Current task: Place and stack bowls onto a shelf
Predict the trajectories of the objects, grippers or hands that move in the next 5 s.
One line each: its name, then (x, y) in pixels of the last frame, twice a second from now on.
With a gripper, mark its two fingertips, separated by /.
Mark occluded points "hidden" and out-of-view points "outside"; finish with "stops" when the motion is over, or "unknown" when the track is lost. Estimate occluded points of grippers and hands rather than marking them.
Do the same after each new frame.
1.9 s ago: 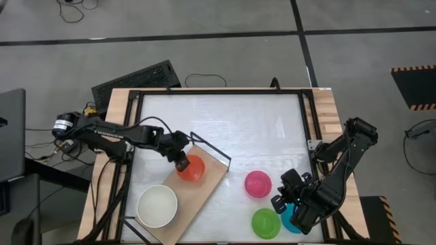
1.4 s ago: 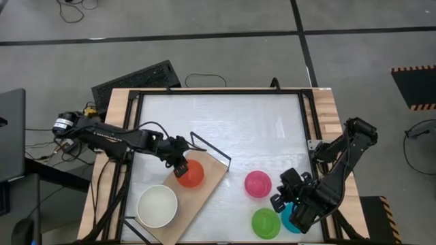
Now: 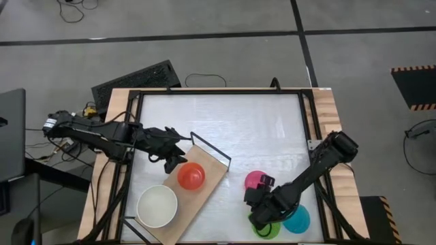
pink bowl: (258, 184) (258, 184) (255, 180) (249, 192) (243, 205) (227, 205) (219, 205) (214, 206) (212, 208) (212, 210) (215, 205)
robot's left gripper: (186, 154)/(187, 160) (185, 154)/(187, 160) (186, 154)/(187, 160) (197, 166)/(194, 174) (206, 180)/(201, 189) (203, 186)/(197, 194) (203, 187)/(196, 196) (202, 187)/(195, 196) (203, 193)/(195, 201) (201, 200)/(199, 202) (200, 202)/(200, 202)
robot's right gripper: (253, 202)/(256, 192) (252, 195)/(253, 190) (251, 191)/(251, 191) (252, 205)/(252, 205) (252, 217)/(252, 217) (237, 215)/(237, 215) (231, 213)/(231, 213) (231, 215)/(231, 215) (227, 216)/(227, 216) (227, 215)/(227, 215) (225, 210)/(222, 208)

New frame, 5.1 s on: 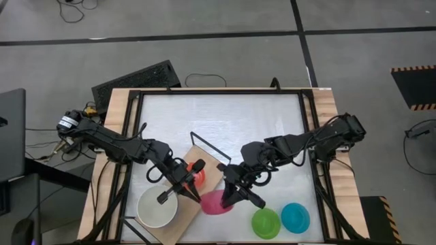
pink bowl: (216, 202) (213, 183) (198, 174) (189, 169) stops
robot's left gripper: (201, 201)/(201, 201) (203, 192)/(203, 192) (191, 175)/(191, 175) (189, 180)/(189, 180) (192, 177)/(192, 177) (195, 176)/(195, 176) (195, 174)/(195, 174) (194, 174)/(195, 180) (198, 171)/(198, 171) (196, 173)/(196, 173) (194, 176)/(194, 176)
robot's right gripper: (223, 208)/(220, 205) (231, 199)/(223, 191) (249, 199)/(242, 190) (252, 203)/(245, 195) (252, 204)/(245, 196) (252, 204)/(246, 196) (253, 205)/(248, 197) (261, 207)/(258, 198) (265, 212)/(264, 204) (266, 213)/(266, 205) (263, 209)/(263, 201)

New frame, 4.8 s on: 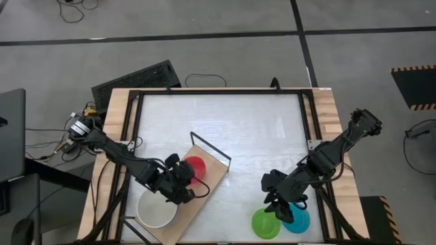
green bowl: (266, 223) (266, 223) (266, 223) (266, 223) (266, 222) (255, 208) (241, 195) (229, 184) (222, 176) (215, 168) (212, 166)
robot's left gripper: (195, 175)/(195, 175) (195, 179)/(195, 179) (200, 176)/(201, 178) (201, 174)/(201, 183) (199, 173)/(201, 183) (207, 176)/(206, 186) (218, 177)/(214, 185) (215, 186)/(209, 193) (216, 191)/(209, 197) (213, 176)/(208, 184) (204, 170)/(200, 174)
robot's right gripper: (266, 213)/(265, 204) (263, 208)/(263, 200) (263, 219)/(265, 207) (268, 214)/(270, 201) (270, 207)/(270, 205) (260, 198)/(260, 198) (238, 177)/(239, 177) (232, 177)/(232, 177) (232, 178)/(232, 178) (223, 160)/(223, 160) (221, 155)/(222, 155)

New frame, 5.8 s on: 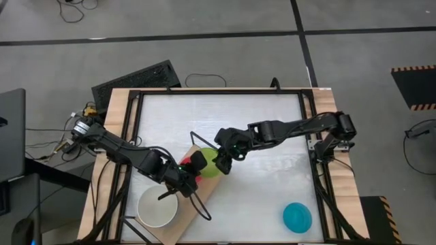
green bowl: (207, 163) (200, 163) (193, 168) (199, 169) (196, 167) (193, 168) (191, 170) (190, 172) (194, 170) stops
robot's left gripper: (200, 171)/(200, 171) (195, 177)/(195, 177) (181, 177)/(181, 177) (186, 177)/(186, 177) (183, 174)/(183, 174) (181, 175)/(181, 175) (181, 175)/(181, 175) (182, 176)/(176, 178) (191, 166)/(184, 171) (196, 162)/(191, 168) (197, 161)/(191, 168)
robot's right gripper: (213, 162)/(217, 154) (227, 166)/(229, 156) (235, 167)/(237, 155) (238, 176)/(241, 164) (244, 170)/(250, 159) (242, 162)/(249, 153) (242, 162)/(249, 153) (243, 163)/(249, 154) (271, 199)/(282, 194) (279, 223)/(290, 219) (287, 224)/(289, 223)

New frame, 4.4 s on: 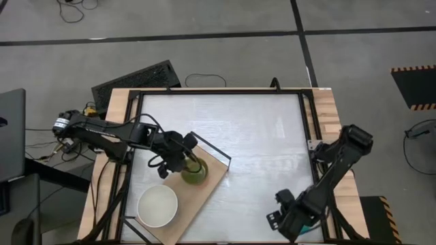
blue bowl: (297, 217) hidden (277, 206) (228, 195) (215, 197) (205, 198) (205, 197) (206, 195) (206, 192) (202, 192) (199, 191)
robot's left gripper: (195, 162)/(189, 168) (197, 161)/(192, 168) (200, 161)/(195, 168) (207, 174)/(200, 182) (202, 173)/(193, 182) (196, 181)/(186, 187) (190, 188)/(185, 190) (188, 189)/(187, 189) (185, 190)/(185, 190) (187, 185)/(187, 185) (181, 188)/(181, 188)
robot's right gripper: (279, 219)/(290, 216) (285, 224)/(291, 222) (270, 216)/(270, 216) (239, 207)/(239, 207) (232, 211)/(232, 211) (224, 206)/(224, 206) (225, 202)/(225, 202) (225, 198)/(222, 197) (228, 198)/(216, 193) (236, 192)/(222, 189) (237, 190)/(229, 187)

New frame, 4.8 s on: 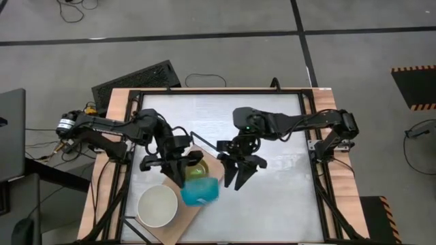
blue bowl: (200, 192) (197, 190) (195, 162) (194, 161) (196, 164) (198, 165) stops
robot's left gripper: (183, 187)/(183, 187) (185, 189)/(185, 189) (194, 165)/(194, 165) (192, 169)/(192, 169) (195, 175)/(195, 175) (195, 175)/(195, 176) (197, 172)/(196, 178) (191, 160)/(190, 165) (153, 147)/(150, 153) (130, 148)/(127, 152) (126, 153)/(122, 156)
robot's right gripper: (237, 191)/(227, 189) (245, 191)/(242, 184) (252, 203)/(251, 193) (253, 207)/(252, 195) (251, 205)/(251, 193) (251, 207)/(252, 195) (253, 210)/(253, 197) (237, 209)/(234, 197) (255, 169)/(244, 155) (295, 142)/(285, 128) (297, 147)/(289, 134)

